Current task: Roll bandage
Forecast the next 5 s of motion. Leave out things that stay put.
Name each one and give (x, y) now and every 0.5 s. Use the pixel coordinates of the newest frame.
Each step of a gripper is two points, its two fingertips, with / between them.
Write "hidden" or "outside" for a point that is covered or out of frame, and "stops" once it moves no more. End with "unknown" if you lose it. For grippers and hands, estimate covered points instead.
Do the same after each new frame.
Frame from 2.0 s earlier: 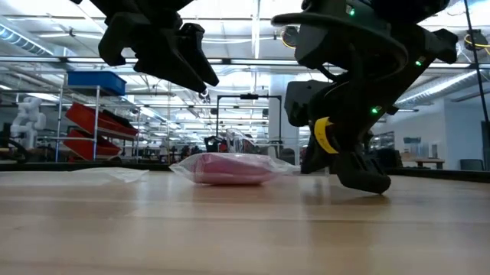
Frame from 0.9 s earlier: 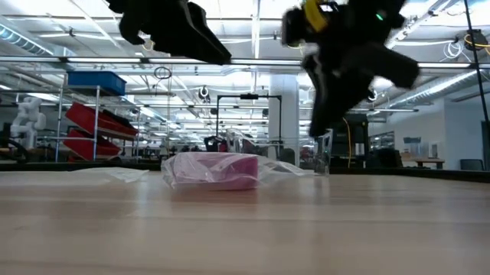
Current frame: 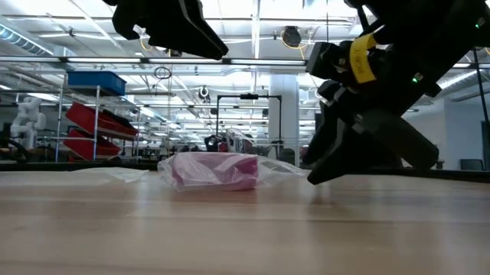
pink bandage in clear plastic bag: (222, 171) (217, 170) (198, 164) (182, 169) (181, 170) (181, 170) (177, 170) (196, 172) (211, 173) (208, 173) (203, 173)
robot's left gripper: (227, 51)/(221, 56) (227, 51)/(221, 57) (227, 51)/(220, 56) (228, 48)/(214, 49) (225, 53)/(210, 55) (227, 51)/(218, 58) (227, 52)/(216, 58) (245, 20)/(231, 7) (254, 54)/(242, 45) (253, 57)/(247, 55) (253, 58)/(246, 55)
robot's right gripper: (308, 178)/(304, 161) (297, 186)/(295, 172) (278, 162)/(278, 161) (245, 107)/(245, 107) (270, 153)/(269, 149) (255, 200)/(252, 170) (258, 172)/(258, 172) (252, 83)/(252, 83) (258, 59)/(258, 59) (310, 185)/(304, 174) (286, 184)/(284, 169)

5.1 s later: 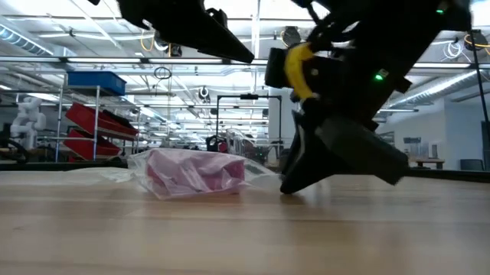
pink bandage in clear plastic bag: (201, 173) (209, 173) (215, 173) (217, 176) (211, 176) (201, 172) (185, 176) (185, 176) (185, 176) (185, 176) (186, 167)
robot's left gripper: (252, 59)/(242, 55) (256, 68)/(243, 66) (262, 54)/(252, 44) (259, 59)/(253, 55) (245, 40)/(240, 35) (245, 39)/(239, 34) (254, 34)/(241, 21) (249, 35)/(241, 25) (246, 35)/(239, 28) (240, 26)/(232, 17) (240, 28)/(225, 16)
robot's right gripper: (282, 188)/(281, 180) (274, 114)/(274, 114) (260, 68)/(260, 68) (287, 112)/(286, 112) (296, 203)/(294, 181) (284, 172)/(284, 172) (245, 94)/(245, 94) (286, 111)/(286, 111) (298, 177)/(296, 165) (281, 198)/(281, 177) (272, 173)/(272, 173)

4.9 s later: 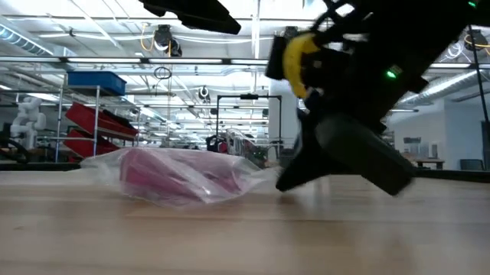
pink bandage in clear plastic bag: (181, 175) (204, 135) (237, 156) (271, 176) (286, 184) (288, 185) (289, 185) (283, 183) (264, 181) (266, 183) (258, 183)
robot's left gripper: (240, 28)/(227, 17) (251, 21)/(240, 3) (267, 22)/(260, 3) (261, 44)/(254, 35) (261, 42)/(254, 33) (259, 45)/(246, 33) (261, 45)/(249, 34) (260, 47)/(248, 35) (260, 47)/(249, 36) (260, 48)/(249, 38) (261, 48)/(253, 39)
robot's right gripper: (278, 183)/(278, 183) (275, 98)/(275, 98) (276, 35)/(276, 35) (318, 52)/(318, 52) (372, 126)/(373, 123) (389, 142)/(389, 148) (372, 157)/(372, 178) (365, 184)/(366, 197) (348, 169)/(348, 169) (353, 173)/(353, 178) (369, 156)/(375, 176)

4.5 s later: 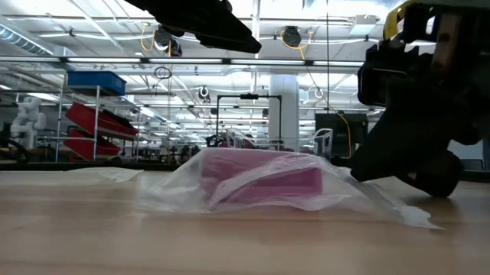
pink bandage in clear plastic bag: (266, 183) (258, 183) (250, 183) (247, 182) (237, 180) (232, 180) (223, 172) (232, 173) (248, 178) (260, 179) (261, 180)
robot's right gripper: (353, 173)/(353, 178) (369, 156)/(375, 176) (345, 156)/(351, 187) (337, 167)/(338, 171) (314, 165)/(315, 168) (309, 167)/(314, 181) (304, 178)/(305, 178) (286, 104)/(286, 104) (307, 166)/(307, 167) (337, 147)/(331, 138) (383, 203)/(363, 182)

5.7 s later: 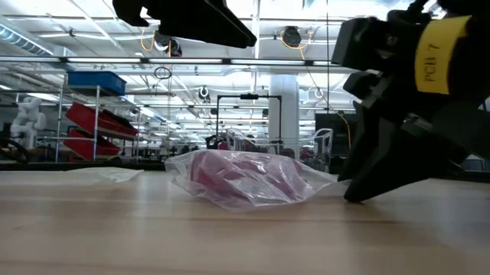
pink bandage in clear plastic bag: (253, 180) (237, 158) (232, 134) (229, 170) (228, 177) (227, 177) (229, 177) (225, 170) (214, 167) (215, 179) (215, 184)
robot's left gripper: (256, 41)/(248, 44) (258, 34)/(241, 30) (261, 29)/(248, 20) (257, 55)/(249, 44) (254, 57)/(241, 51) (254, 58)/(242, 51) (255, 58)/(243, 53) (256, 56)/(245, 50) (259, 44)/(247, 34) (251, 52)/(236, 46) (215, 92)/(201, 88)
robot's right gripper: (343, 195)/(338, 183) (316, 152)/(316, 152) (285, 79)/(285, 79) (261, 70)/(261, 70) (311, 106)/(311, 106) (317, 183)/(319, 186) (317, 196)/(317, 196) (289, 136)/(289, 136) (273, 62)/(273, 62) (325, 134)/(325, 134) (315, 189)/(301, 164)

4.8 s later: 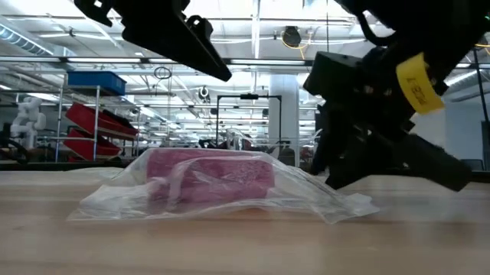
pink bandage in clear plastic bag: (216, 184) (213, 183) (181, 159) (163, 187) (163, 187) (163, 187) (164, 186) (165, 185) (180, 181) (193, 173) (222, 144)
robot's left gripper: (231, 77)/(218, 72) (177, 120)/(158, 119) (189, 146)/(177, 156) (205, 138)/(197, 146) (205, 139)/(197, 147) (210, 135)/(202, 143) (194, 127)/(176, 130) (176, 151)/(153, 155) (188, 150)/(172, 157) (192, 148)/(179, 157) (193, 117)/(185, 128)
robot's right gripper: (321, 189)/(312, 176) (294, 180)/(279, 151) (277, 168)/(264, 139) (268, 163)/(256, 134) (271, 155)/(260, 121) (278, 171)/(266, 138) (277, 178)/(264, 145) (260, 174)/(248, 143) (249, 162)/(242, 139) (247, 151)/(247, 151) (261, 91)/(261, 91)

